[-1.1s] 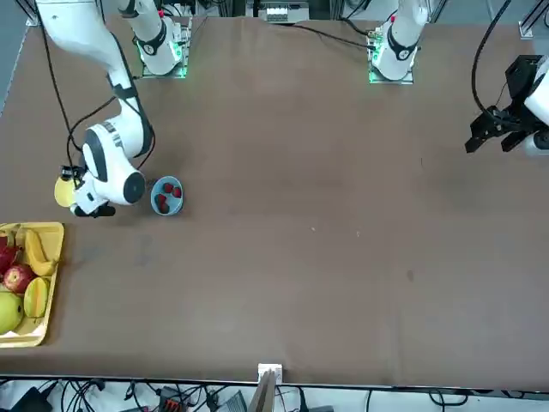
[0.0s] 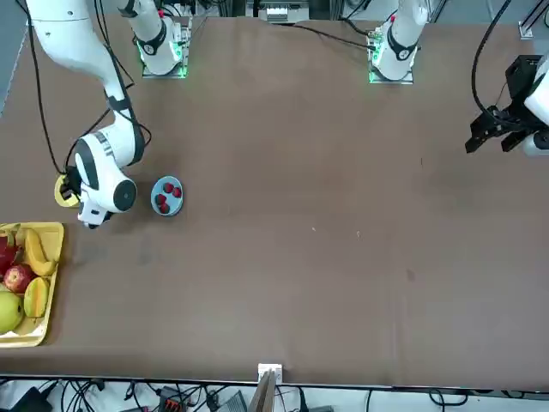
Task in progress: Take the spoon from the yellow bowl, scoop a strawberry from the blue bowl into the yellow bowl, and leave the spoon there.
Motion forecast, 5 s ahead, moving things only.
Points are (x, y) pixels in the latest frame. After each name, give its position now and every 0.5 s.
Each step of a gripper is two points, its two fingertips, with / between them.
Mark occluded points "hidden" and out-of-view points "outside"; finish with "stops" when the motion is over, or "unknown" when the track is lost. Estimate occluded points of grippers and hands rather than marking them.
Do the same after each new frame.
left gripper: (88, 186)/(88, 183) (86, 186)/(86, 183) (83, 186)/(83, 183) (82, 187)/(82, 184) (85, 189)/(85, 186) (88, 191)/(88, 187) (90, 192)/(90, 189) (91, 193)/(92, 189) (91, 194)/(92, 189) (93, 196)/(94, 189) (98, 197)/(99, 190)

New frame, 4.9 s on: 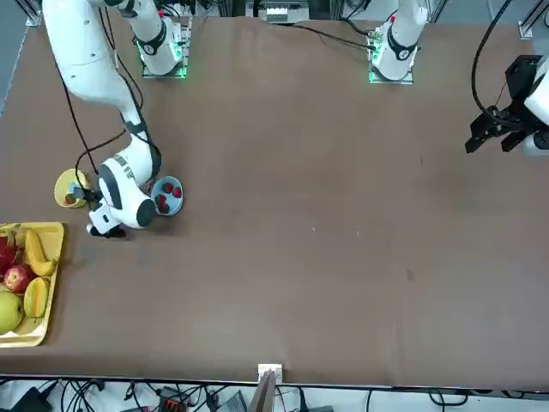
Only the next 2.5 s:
left gripper: (96, 197)/(98, 190) (102, 197)/(104, 190) (105, 190)/(106, 183) (74, 177)/(76, 171) (54, 173)/(56, 166) (53, 167)/(56, 161)

